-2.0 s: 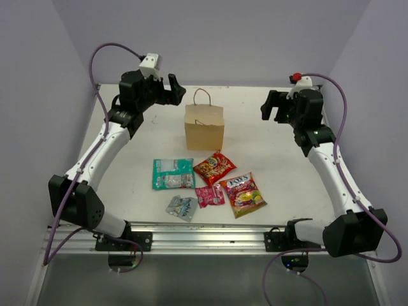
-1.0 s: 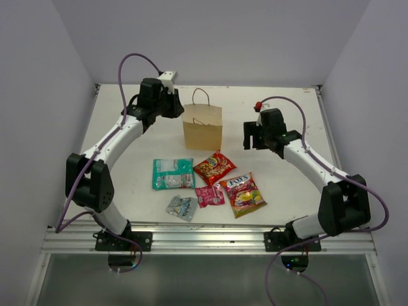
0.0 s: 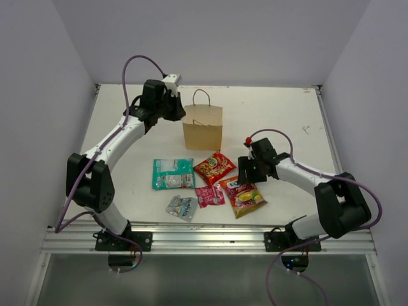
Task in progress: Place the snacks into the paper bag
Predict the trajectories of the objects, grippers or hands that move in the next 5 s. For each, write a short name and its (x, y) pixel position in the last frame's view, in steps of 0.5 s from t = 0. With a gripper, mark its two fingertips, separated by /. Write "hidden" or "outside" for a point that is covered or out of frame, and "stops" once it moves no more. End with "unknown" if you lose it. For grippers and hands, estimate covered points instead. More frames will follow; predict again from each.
orange Fox's candy bag: (243, 195) (249, 176) (239, 103) (206, 90) (190, 87) (192, 96) (194, 102) (201, 118) (206, 128) (205, 133) (205, 134)
robot's right gripper: (238, 182)/(250, 181) (246, 159)/(247, 159) (245, 91)/(246, 91) (204, 79)/(205, 79) (196, 77)/(197, 77) (198, 87)/(199, 87) (198, 92)/(199, 92) (205, 108)/(208, 108) (195, 98)/(218, 93) (213, 144)/(234, 139) (211, 170)/(229, 165)

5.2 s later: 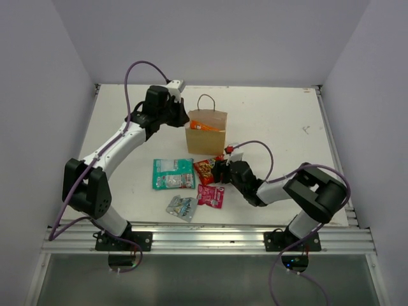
red snack bag: (212, 170) (224, 148) (232, 123) (213, 118) (203, 105) (203, 105) (206, 114) (209, 121) (208, 127) stops
robot's right gripper: (212, 169)/(224, 166) (225, 159)/(226, 159) (232, 127)/(232, 127) (221, 113)/(221, 113) (206, 112)/(206, 112) (204, 104)/(205, 104) (210, 114)/(211, 114) (213, 122)/(213, 121) (199, 123)/(217, 104) (200, 128)/(218, 110) (182, 183)/(196, 169)

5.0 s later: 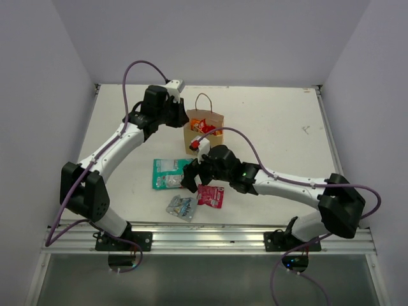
teal snack bag: (173, 173) (172, 174) (175, 173) (180, 166) (196, 135) (213, 104) (214, 109) (208, 115) (204, 114) (207, 118) (210, 123)
robot's right gripper: (181, 183)/(196, 169) (176, 182)/(192, 171) (178, 179)/(187, 173) (193, 170)/(194, 169) (227, 115)/(228, 115) (233, 103)/(234, 103) (226, 114)/(226, 113) (217, 119)/(217, 118) (214, 114)/(214, 113) (222, 123)/(222, 122) (218, 127)/(218, 126)

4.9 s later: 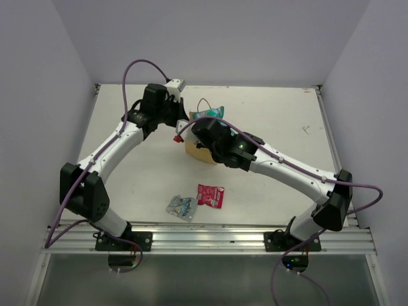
small pink snack packet: (210, 196) (210, 196) (210, 196) (210, 196) (211, 199) (212, 203) (207, 201) (201, 191) (198, 178) (204, 129) (203, 131)
small silver snack packet: (182, 208) (182, 208) (182, 208) (182, 208) (182, 208) (182, 208) (182, 208) (175, 212) (165, 219) stops
robot's right gripper: (219, 127)/(219, 126) (213, 132)/(218, 108) (215, 135)/(235, 116) (212, 196)/(229, 182) (200, 199)/(212, 189) (202, 206)/(216, 193) (207, 210)/(220, 196) (193, 204)/(195, 201) (206, 186)/(207, 184) (213, 130)/(215, 129) (205, 119)/(206, 118)

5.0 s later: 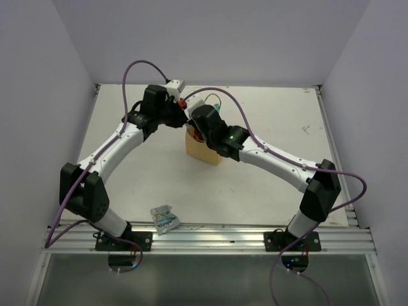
small pink snack packet: (203, 131) hidden hidden (214, 132) (214, 132) (214, 132) (214, 132) (214, 132) hidden hidden hidden
small silver snack packet: (164, 219) (164, 219) (164, 219) (164, 219) (164, 219) (164, 220) (165, 210) (176, 153) (196, 121) (198, 127) (200, 130)
robot's right gripper: (205, 120)/(207, 119) (197, 132)/(216, 118) (198, 133)/(221, 116) (176, 206)/(189, 186) (163, 227)/(172, 206) (162, 228)/(169, 209) (173, 212)/(174, 210) (201, 119)/(203, 118) (202, 115)/(204, 114) (206, 122)/(207, 121) (199, 135)/(217, 120)

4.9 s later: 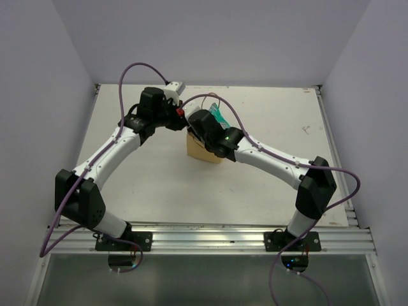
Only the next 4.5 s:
brown paper bag: (207, 137) (207, 137) (208, 137) (208, 137) (208, 137) (208, 137) (210, 143) (209, 159) (210, 165) (210, 165)
teal snack bag: (215, 122) (215, 122) (215, 123) (215, 123) (215, 123) (215, 123) (217, 128) (211, 142) (216, 149) (218, 150)
small pink snack packet: hidden hidden (214, 135) (215, 136) (215, 136) (215, 136) (218, 140) (216, 158) (219, 164) (220, 163)
small silver snack packet: (200, 130) hidden (202, 130) (203, 129) (203, 128) (204, 128) (205, 133) (201, 151) (202, 160) (201, 160)
robot's left gripper: (190, 122)/(190, 122) (190, 122)/(191, 123) (192, 123)/(194, 124) (194, 125)/(194, 125) (195, 125)/(196, 125) (197, 128)/(197, 128) (193, 131)/(193, 131) (195, 154)/(195, 154) (178, 146)/(193, 149) unknown
robot's right gripper: (205, 130)/(210, 126) (207, 118)/(231, 104) (211, 139)/(232, 129) (219, 138)/(229, 134) (224, 136)/(225, 136) (224, 137)/(225, 136) (228, 141)/(229, 141) (225, 154)/(226, 153) (221, 151)/(246, 140) unknown

